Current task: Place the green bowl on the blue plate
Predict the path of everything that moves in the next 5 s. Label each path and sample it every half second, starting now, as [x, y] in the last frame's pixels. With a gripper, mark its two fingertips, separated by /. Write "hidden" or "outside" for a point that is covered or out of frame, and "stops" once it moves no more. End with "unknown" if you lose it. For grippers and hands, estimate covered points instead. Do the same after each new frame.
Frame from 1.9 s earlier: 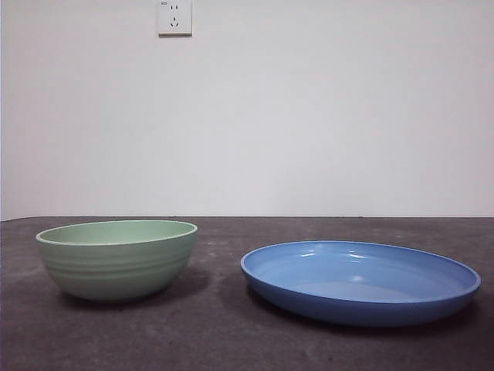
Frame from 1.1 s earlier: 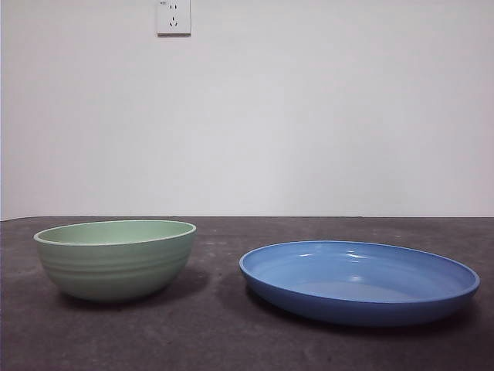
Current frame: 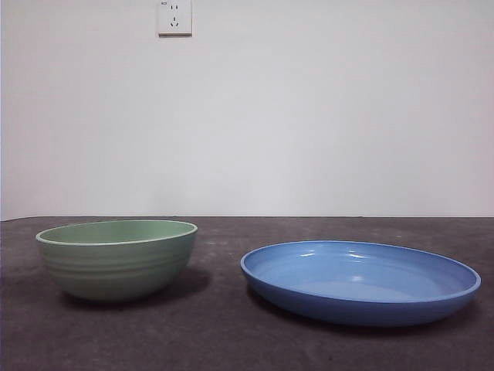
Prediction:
green bowl: [117, 260] [117, 260] [117, 260] [117, 260] [117, 260] [120, 257] [168, 183] [317, 215] [355, 255] stops
left gripper: outside outside [61, 36]/[100, 0] [28, 135]/[99, 85] [22, 236]/[102, 191] [47, 247]/[67, 243] [101, 176]/[116, 173] [250, 203]/[262, 200] [275, 217]/[304, 211] [255, 167]/[333, 146] outside
right gripper: outside outside [409, 0]/[448, 11] [409, 0]/[448, 11] [409, 0]/[448, 12] [412, 0]/[450, 14] [425, 0]/[465, 15] outside outside outside outside

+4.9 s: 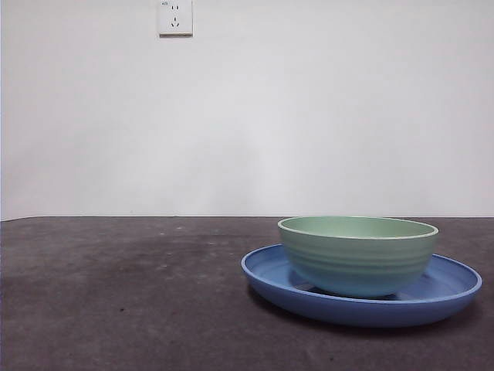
green bowl: [357, 256] [357, 256] [357, 256] [357, 256] [357, 256] [357, 256] [349, 242] [303, 210] [245, 230] [224, 252] [224, 252]
blue plate: [360, 283] [360, 283] [360, 283] [360, 283] [360, 283] [360, 283] [354, 271] [305, 237] [243, 257] [221, 279] [221, 279]
right gripper: outside outside [445, 89]/[492, 116] [453, 191]/[492, 210] [436, 258]/[486, 279] [436, 276]/[469, 279] [430, 261]/[453, 255] [382, 227]/[400, 222] [328, 248]/[343, 244] [300, 259]/[329, 270] [333, 166]/[398, 192]

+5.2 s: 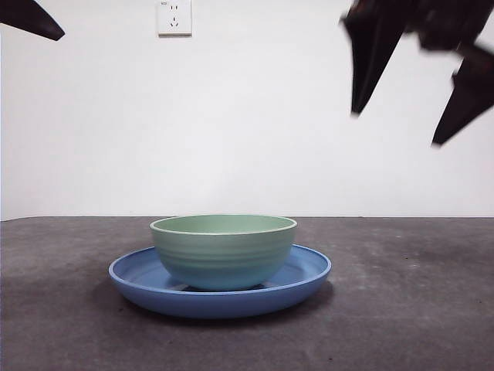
left gripper: [63, 37]/[103, 0] [66, 36]/[106, 0] [66, 36]/[106, 0] [72, 24]/[110, 0] [78, 3]/[115, 0] [76, 0]/[114, 0] outside outside outside outside outside
right gripper: [356, 114]/[436, 145] [477, 39]/[492, 70] outside outside outside outside outside outside outside outside outside

